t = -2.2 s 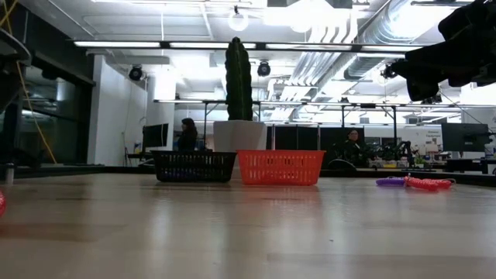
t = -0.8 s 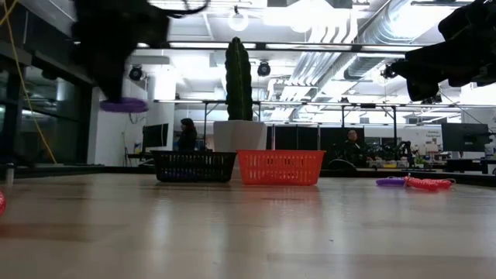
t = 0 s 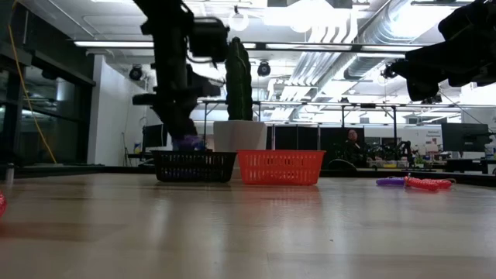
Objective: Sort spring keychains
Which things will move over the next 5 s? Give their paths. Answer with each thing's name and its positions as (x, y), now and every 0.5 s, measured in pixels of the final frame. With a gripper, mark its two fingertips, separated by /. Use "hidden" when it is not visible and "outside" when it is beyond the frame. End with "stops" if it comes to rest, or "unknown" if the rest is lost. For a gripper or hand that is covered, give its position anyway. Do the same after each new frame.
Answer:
purple spring keychain: (188, 144) (184, 172) stops
robot's left gripper: (177, 139)/(179, 139) (178, 151)/(182, 151) (166, 140)/(175, 140) (107, 99)/(113, 98) outside outside outside outside outside outside (114, 101)/(115, 100)

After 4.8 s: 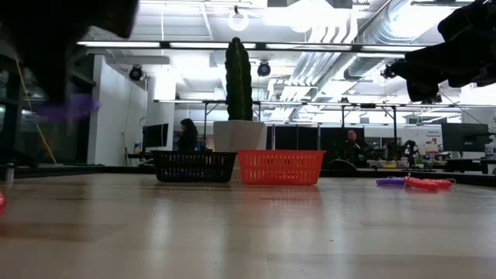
purple spring keychain: (62, 109) (131, 116) (192, 127) (211, 149) (208, 171) stops
robot's left gripper: (63, 105)/(63, 104) (154, 110)/(155, 110) (184, 124)/(185, 124) (207, 144)/(208, 143) (194, 149)/(202, 149) (193, 133)/(206, 132) (137, 116)/(148, 112) (34, 121)/(32, 108) outside outside outside

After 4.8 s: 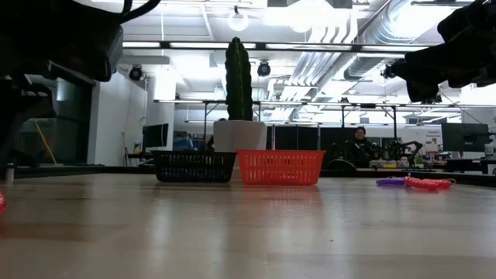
red spring keychain: hidden hidden hidden hidden hidden (5, 191) (34, 164) (121, 139) (207, 114) (262, 118) (283, 150)
red spring keychain: (1, 204) (0, 204) (3, 200) (7, 197) (10, 197) (14, 197) (33, 192) (32, 195) (31, 199) stops
robot's left gripper: outside outside outside (6, 223)/outside outside outside (45, 151)/(43, 151) (111, 91)/(111, 92) (208, 91)/(209, 91) (250, 118)/(251, 117) (278, 131)/(280, 131)

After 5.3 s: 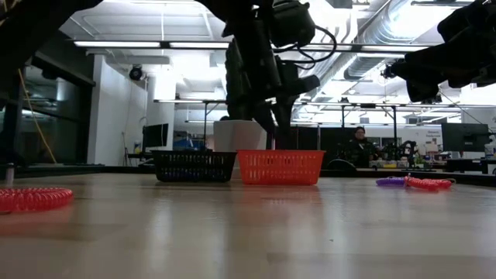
red spring keychain: (31, 200) (31, 200) (31, 200) (31, 200) (31, 200) (31, 200) (32, 201) (70, 174) (116, 141) (174, 107) (263, 79)
robot's left gripper: (274, 135)/(284, 134) (244, 131)/(257, 131) (191, 117)/(200, 115) (40, 144)/(38, 140) (26, 145)/(29, 136) (31, 173)/(38, 169) (28, 210)/(33, 215) (23, 214)/(24, 217) (58, 187)/(59, 187) (185, 96)/(187, 95) (255, 79)/(257, 78)

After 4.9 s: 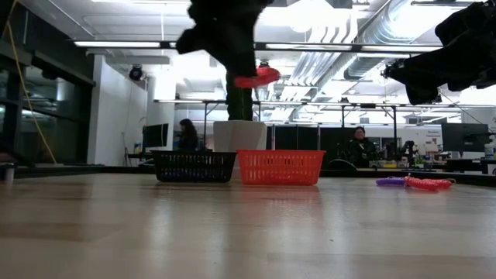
red spring keychain: (257, 78) (286, 84) (287, 107) (290, 132) (289, 159) (288, 170) stops
robot's left gripper: (247, 77)/(250, 76) (273, 86)/(276, 85) (273, 111)/(276, 110) (277, 133)/(280, 132) (269, 136)/(282, 133) (286, 91)/(297, 85) (312, 45)/(318, 29) (224, 39)/(222, 23) (142, 73)/(133, 58) (118, 93)/(103, 83) (111, 81)/(97, 73)

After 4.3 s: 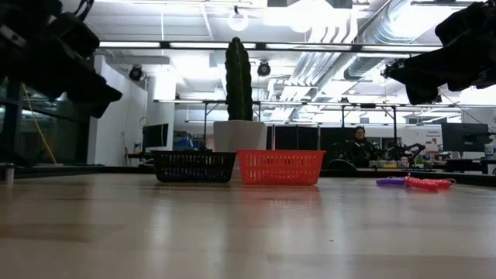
robot's left gripper: (120, 93)/(106, 80) (110, 97)/(96, 89) (119, 76)/(108, 69) (123, 81)/(114, 75) (123, 85)/(114, 78) (125, 79)/(116, 73) stops
robot's right gripper: (402, 66)/(390, 74) (402, 66)/(390, 74) (402, 66)/(390, 74) (402, 66)/(390, 74) (402, 66)/(390, 74) (402, 66)/(390, 74) (402, 67)/(390, 73) (392, 70)/(384, 79) (374, 63)/(375, 71) (363, 91)/(369, 96) (381, 138)/(386, 141)

